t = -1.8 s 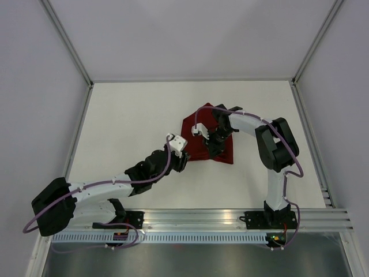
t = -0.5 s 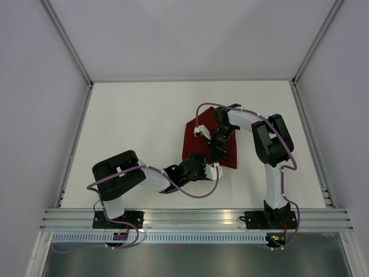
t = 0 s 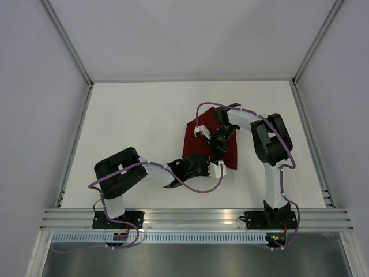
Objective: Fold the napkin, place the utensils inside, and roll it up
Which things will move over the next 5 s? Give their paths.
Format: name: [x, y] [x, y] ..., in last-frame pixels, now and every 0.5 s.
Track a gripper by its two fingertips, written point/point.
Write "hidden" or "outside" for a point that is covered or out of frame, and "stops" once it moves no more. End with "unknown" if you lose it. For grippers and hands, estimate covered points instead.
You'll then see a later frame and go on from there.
robot's left gripper: [208, 156]/[209, 165] [209, 163]/[209, 163] [211, 164]/[211, 164] [211, 165]/[211, 165] [212, 164]/[212, 164] [211, 164]/[211, 164] [210, 166]/[210, 166] [210, 167]/[210, 167] [208, 167]/[208, 167] [208, 161]/[208, 162] [193, 139]/[194, 140]
robot's right gripper: [214, 163]/[214, 162] [214, 164]/[214, 163] [215, 166]/[216, 161] [219, 160]/[222, 154] [232, 143]/[236, 136] [227, 161]/[229, 149] [215, 172]/[214, 159] [212, 172]/[211, 161] [210, 167]/[210, 164] stops

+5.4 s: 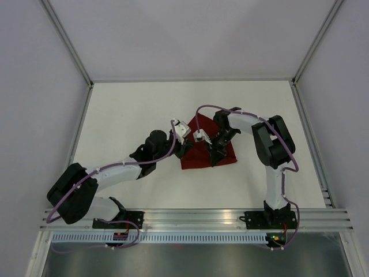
dark red napkin: [205, 143] [208, 147] [209, 147] [211, 148] [211, 149] [212, 149] [211, 149] [210, 150] stops
robot's left gripper: [192, 141]/[194, 143] [206, 161]/[208, 166] [211, 169]/[212, 174] [214, 170]/[214, 171] [215, 171]/[215, 171] [215, 171]/[215, 171] [213, 169]/[213, 169] [212, 171]/[212, 171] [211, 171]/[212, 172] [209, 166]/[210, 167] [186, 141]/[188, 142]
robot's right gripper: [211, 166]/[211, 164] [213, 170]/[212, 169] [213, 171]/[213, 170] [215, 171]/[215, 170] [217, 172]/[216, 169] [223, 151]/[223, 146] [229, 167]/[231, 154] [217, 173]/[217, 160] [215, 173]/[215, 168] [214, 173]/[213, 170] [212, 171]/[212, 169]

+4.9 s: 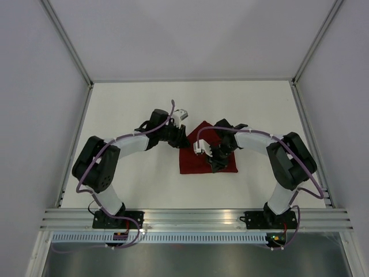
dark red napkin: [208, 150] [208, 149] [208, 149] [210, 149] [211, 150] [214, 150] stops
robot's left gripper: [188, 143]/[191, 145] [185, 140]/[187, 142] [201, 161]/[205, 167] [207, 167]/[210, 176] [208, 166]/[209, 170] [211, 167]/[212, 172] [213, 168]/[214, 172] [213, 167]/[215, 170] [215, 168]/[217, 170] [215, 168]/[217, 170] [209, 162]/[212, 164]
robot's right gripper: [212, 172]/[212, 169] [212, 170]/[212, 168] [212, 169]/[212, 168] [213, 169]/[213, 168] [214, 170]/[214, 169] [216, 171]/[216, 169] [222, 149]/[224, 144] [231, 156]/[235, 146] [221, 174]/[222, 161] [219, 170]/[219, 164] [217, 168]/[217, 165]

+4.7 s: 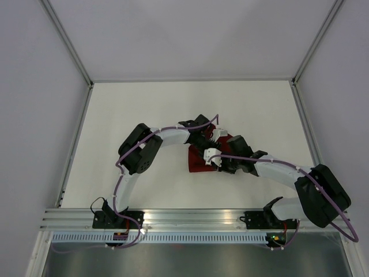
robot's left gripper: [215, 167]/[217, 169] [205, 156]/[209, 158] [190, 145]/[196, 150] [210, 162]/[214, 173] [214, 162]/[216, 173] [218, 170]/[218, 170] [218, 169]/[218, 169] [219, 168]/[219, 168] [220, 169]/[220, 169] [220, 169]/[221, 171] [209, 159]/[212, 162]
robot's right gripper: [219, 169]/[219, 165] [217, 168]/[217, 165] [217, 166]/[217, 164] [219, 167]/[218, 166] [220, 170]/[220, 169] [221, 171]/[221, 168] [226, 159]/[229, 149] [235, 162]/[240, 148] [227, 176]/[229, 162] [226, 171]/[226, 166] [221, 169]/[221, 166]

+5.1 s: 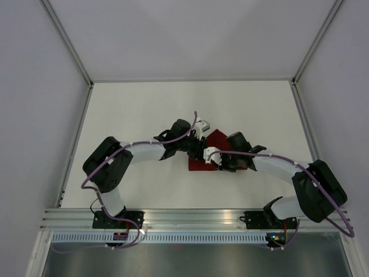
dark red napkin: [217, 152] [210, 149] [209, 149] [209, 149] [209, 149] [213, 148] [213, 148] [214, 149] [214, 151] [213, 154] [211, 157]
robot's left gripper: [207, 155]/[211, 158] [186, 146]/[193, 150] [202, 153]/[209, 163] [208, 157]/[212, 171] [207, 159]/[208, 163] [211, 160]/[211, 163] [212, 159]/[212, 161] [213, 159]/[214, 161] [214, 163]/[214, 164] [211, 169]/[212, 171] [206, 165]/[208, 167]
robot's right gripper: [220, 169]/[220, 166] [211, 164]/[211, 162] [211, 163]/[211, 161] [211, 163]/[211, 161] [211, 163]/[211, 161] [215, 164]/[216, 155] [225, 149]/[229, 139] [233, 149]/[239, 137] [220, 173]/[221, 159] [217, 170]/[217, 166] [215, 171]/[215, 166]

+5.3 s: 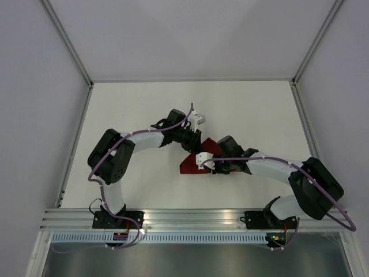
dark red napkin: [209, 159] [209, 158] [210, 157] [210, 156] [211, 156] [212, 157] [215, 156] [218, 156] stops
robot's left gripper: [201, 150]/[204, 153] [185, 139]/[189, 142] [199, 154]/[203, 159] [206, 162]/[209, 170] [210, 161]/[211, 166] [212, 164]/[212, 164] [215, 164]/[215, 164] [216, 162]/[216, 162] [218, 162]/[218, 162] [217, 163]/[217, 164] [215, 162]/[218, 164]
robot's right gripper: [214, 171]/[214, 167] [214, 168]/[214, 165] [214, 166]/[214, 164] [214, 166]/[214, 164] [214, 166]/[214, 164] [216, 168]/[216, 161] [220, 152]/[224, 142] [243, 142]/[250, 131] [227, 166]/[231, 150] [219, 171]/[220, 157] [218, 166]/[219, 161]

